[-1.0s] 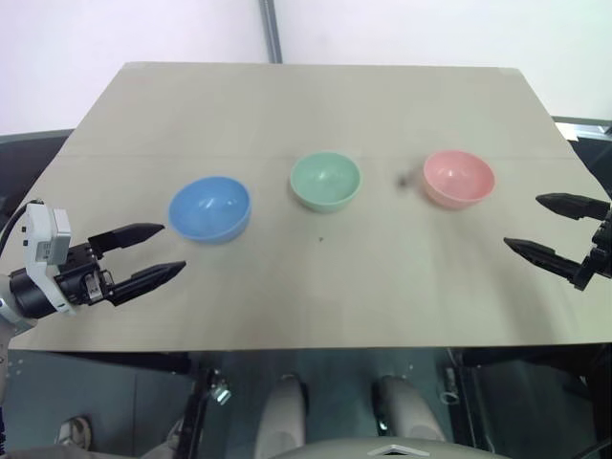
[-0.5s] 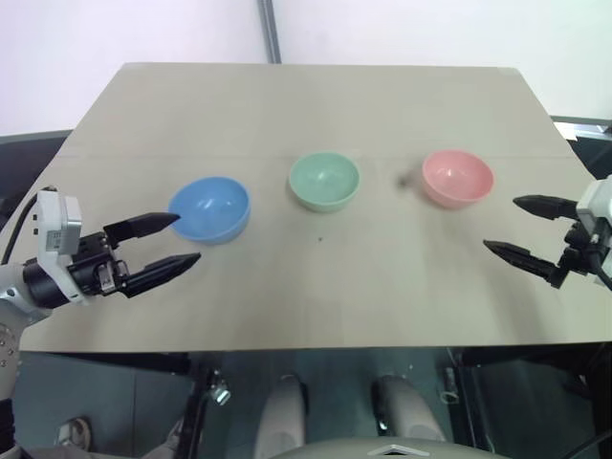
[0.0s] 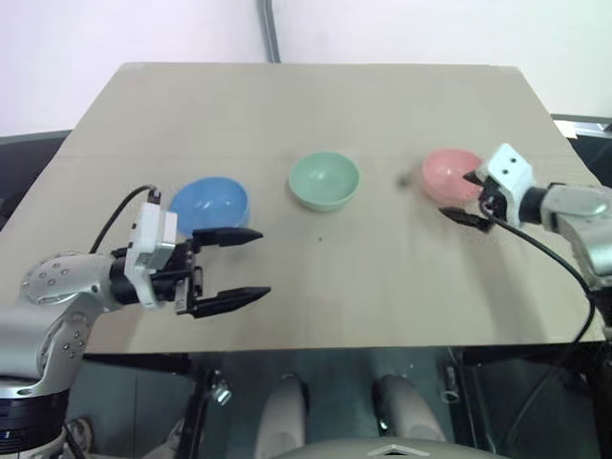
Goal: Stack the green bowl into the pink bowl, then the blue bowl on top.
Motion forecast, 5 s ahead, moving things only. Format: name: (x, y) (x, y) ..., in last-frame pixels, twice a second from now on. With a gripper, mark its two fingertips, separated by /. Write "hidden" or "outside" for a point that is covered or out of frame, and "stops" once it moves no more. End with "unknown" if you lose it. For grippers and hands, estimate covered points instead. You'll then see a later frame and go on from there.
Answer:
pink bowl: (458, 179) (415, 203) (371, 227) (355, 226) (356, 228) (356, 228) (356, 228) (357, 228) (362, 228) (365, 229) (368, 229)
green bowl: (325, 181) (325, 181) (325, 181) (320, 175) (320, 175) (318, 171) (318, 166) (358, 211) (364, 222) (367, 224) (370, 224)
blue bowl: (208, 208) (208, 208) (208, 208) (208, 208) (208, 208) (207, 208) (201, 208) (202, 208) (206, 206) (212, 200) (222, 190)
left gripper: (264, 235)/(272, 289) (265, 240)/(275, 293) (266, 244)/(278, 297) (262, 249)/(277, 300) (253, 245)/(272, 292) (245, 258)/(266, 305) (248, 253)/(269, 300) (242, 240)/(265, 284) (201, 232)/(225, 277) (202, 223)/(219, 257) (224, 220)/(232, 236)
right gripper: (463, 177)/(438, 208) (418, 212)/(399, 236) (374, 248)/(361, 264) (349, 229)/(344, 265) (306, 173)/(291, 206) (294, 186)/(291, 207) (299, 188)/(296, 195) (348, 227)/(342, 243) (364, 207)/(352, 252) (370, 207)/(356, 258) (375, 212)/(361, 263)

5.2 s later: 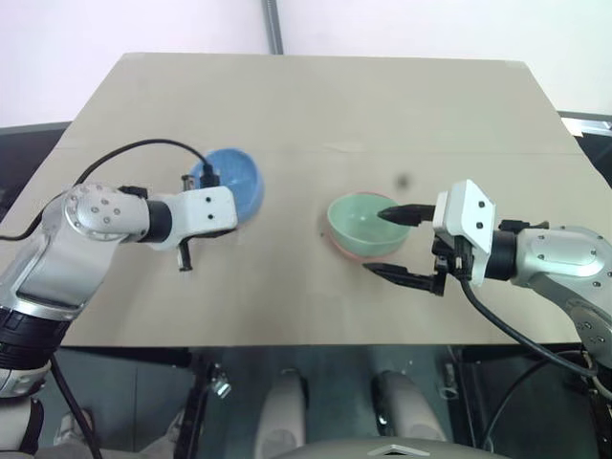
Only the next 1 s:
blue bowl: (226, 186) (321, 193) (371, 209)
left gripper: (232, 218)/(237, 228) (309, 218)/(307, 230) (348, 227)/(340, 242)
right gripper: (377, 214)/(362, 265) (410, 212)/(388, 257) (432, 213)/(405, 256)

